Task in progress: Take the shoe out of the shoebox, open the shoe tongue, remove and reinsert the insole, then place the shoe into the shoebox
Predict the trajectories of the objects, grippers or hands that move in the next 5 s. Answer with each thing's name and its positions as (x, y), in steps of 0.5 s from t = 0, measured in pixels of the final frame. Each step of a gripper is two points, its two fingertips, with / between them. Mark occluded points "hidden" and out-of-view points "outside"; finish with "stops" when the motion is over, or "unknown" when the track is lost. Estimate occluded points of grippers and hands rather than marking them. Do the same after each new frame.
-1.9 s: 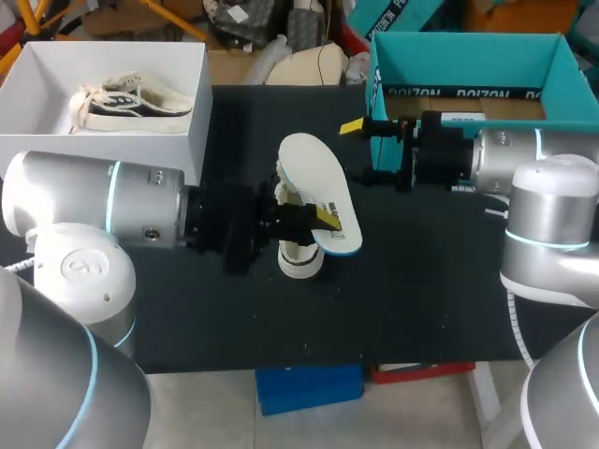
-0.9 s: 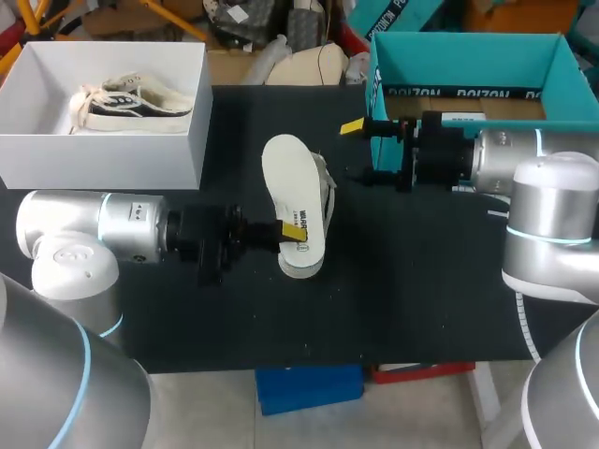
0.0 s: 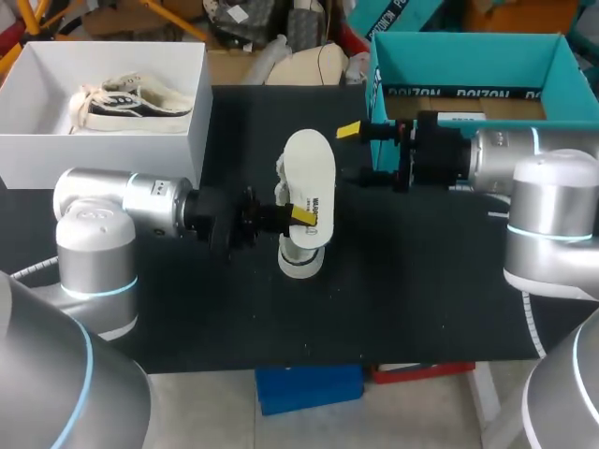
robot's left gripper: (315, 222)/(315, 226) (314, 222)/(314, 226) (314, 223)/(314, 226) (314, 222)/(314, 225) (314, 221)/(314, 224) (291, 217)/(282, 239) (287, 185)/(262, 215) (293, 187)/(259, 221) (313, 152)/(276, 188) (319, 150)/(275, 182) (332, 161)/(280, 180)
robot's right gripper: (336, 136)/(338, 171) (323, 160)/(324, 187) (310, 182)/(311, 195) (306, 186)/(306, 191) (306, 185)/(307, 187) stops

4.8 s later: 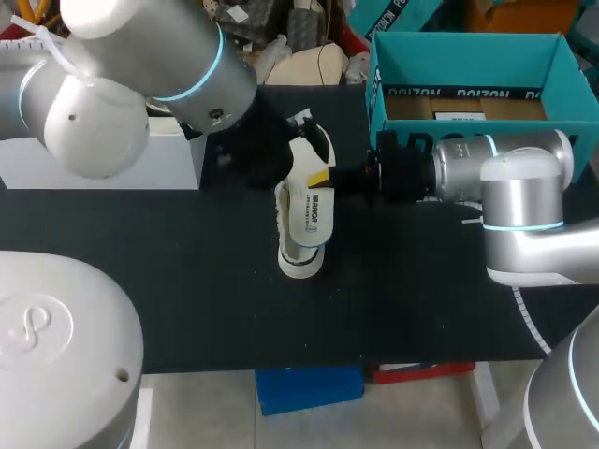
robot's left gripper: (324, 158)/(276, 185) (337, 163)/(284, 171) (341, 180)/(285, 185) (343, 183)/(285, 187) (342, 187)/(285, 189) (337, 159)/(282, 161) (333, 127)/(280, 129) (329, 106)/(278, 107) (334, 102)/(284, 104) (334, 133)/(280, 135) (329, 179)/(272, 181)

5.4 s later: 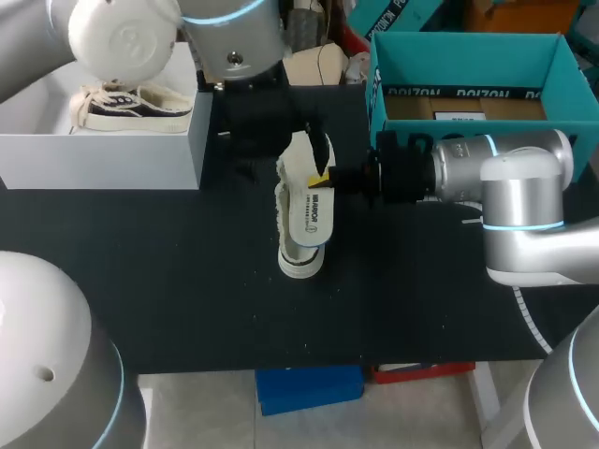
white insole: (310, 182) (310, 182) (310, 182) (310, 182) (310, 182) (310, 182) (310, 182) (310, 182) (311, 185) (302, 205) (286, 222)
robot's left gripper: (321, 173)/(266, 183) (289, 159)/(243, 182) (278, 154)/(248, 189) (268, 164)/(255, 199) (263, 169)/(261, 205) (271, 178)/(274, 208) (290, 168)/(291, 186) (304, 168)/(304, 176) (311, 170)/(311, 173) (310, 187)/(310, 189) (290, 212)/(289, 214)
robot's right gripper: (306, 184)/(307, 186) (306, 184)/(307, 186) (306, 184)/(307, 186) (306, 184)/(307, 186) (306, 184)/(307, 186) (306, 184)/(307, 186) (306, 184)/(307, 186) (306, 184)/(307, 186) (306, 184)/(307, 186) (319, 174)/(323, 191) (355, 175)/(366, 197)

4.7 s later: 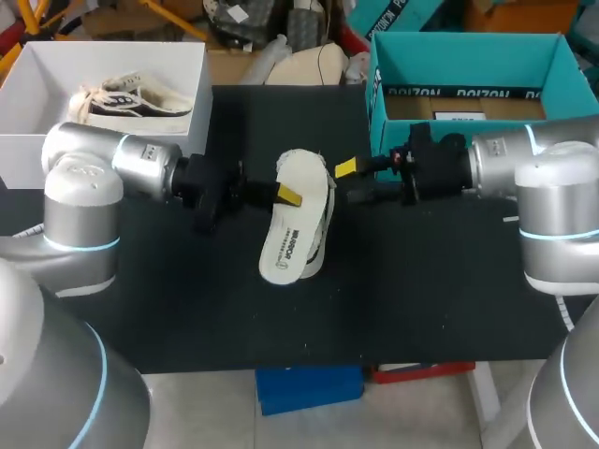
white insole: (295, 217) (281, 224) (277, 232) (267, 253) (265, 251) (262, 261) (279, 256) (284, 249) (289, 242) stops
robot's left gripper: (300, 202)/(300, 203) (289, 210)/(288, 212) (286, 216)/(286, 218) (278, 238)/(277, 241) (274, 237)/(274, 240) (274, 249)/(272, 252) (288, 249)/(286, 251) (291, 236)/(288, 238) (298, 234)/(296, 236) (306, 228)/(303, 230) (310, 224)/(301, 231)
robot's right gripper: (334, 174)/(343, 196) (359, 176)/(371, 198) (360, 182)/(380, 198) (372, 200)/(399, 212) (383, 205)/(410, 217) (387, 218)/(416, 227) stops

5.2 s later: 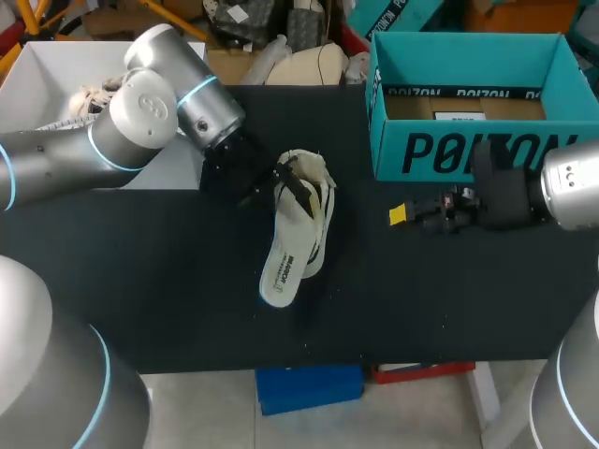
white insole: (292, 241) (297, 242) (301, 244) (302, 246) (301, 247) (307, 241) (314, 236) (319, 224) (318, 216) (326, 215) (339, 206)
robot's left gripper: (314, 219)/(294, 234) (299, 233)/(285, 243) (295, 238)/(293, 240) (298, 242)/(296, 244) (302, 231)/(292, 240) (302, 231)/(293, 238) (299, 219)/(298, 221) (303, 198)/(302, 199) (297, 186)/(296, 188) (307, 191)/(307, 193) (319, 182)/(319, 183)
robot's right gripper: (391, 219)/(419, 228) (391, 219)/(419, 228) (391, 219)/(419, 228) (391, 219)/(419, 228) (391, 219)/(419, 228) (391, 219)/(419, 228) (392, 218)/(420, 228) (404, 196)/(423, 209) (394, 187)/(413, 200) (361, 186)/(373, 196) (338, 200)/(348, 207)

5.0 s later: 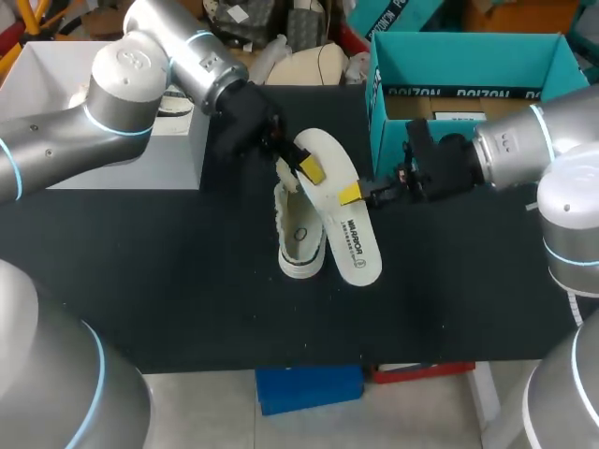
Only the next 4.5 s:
white insole: (339, 206) (340, 210) (343, 208) (347, 194) (344, 190) (337, 194) (329, 198) (323, 202) (317, 207) (312, 212)
robot's left gripper: (319, 182)/(319, 183) (323, 184)/(323, 186) (321, 179)/(320, 188) (302, 192)/(304, 201) (305, 188)/(309, 202) (309, 172)/(318, 191) (314, 174)/(321, 188) (323, 183)/(326, 189) (324, 184)/(325, 186) (313, 198)/(313, 201)
robot's right gripper: (338, 200)/(348, 207) (343, 201)/(344, 202) (346, 199)/(347, 199) (355, 188)/(356, 189) (350, 176)/(350, 177) (339, 179)/(340, 179) (334, 190)/(335, 190) (332, 190)/(332, 190) (331, 189)/(335, 192) (327, 183)/(347, 196)

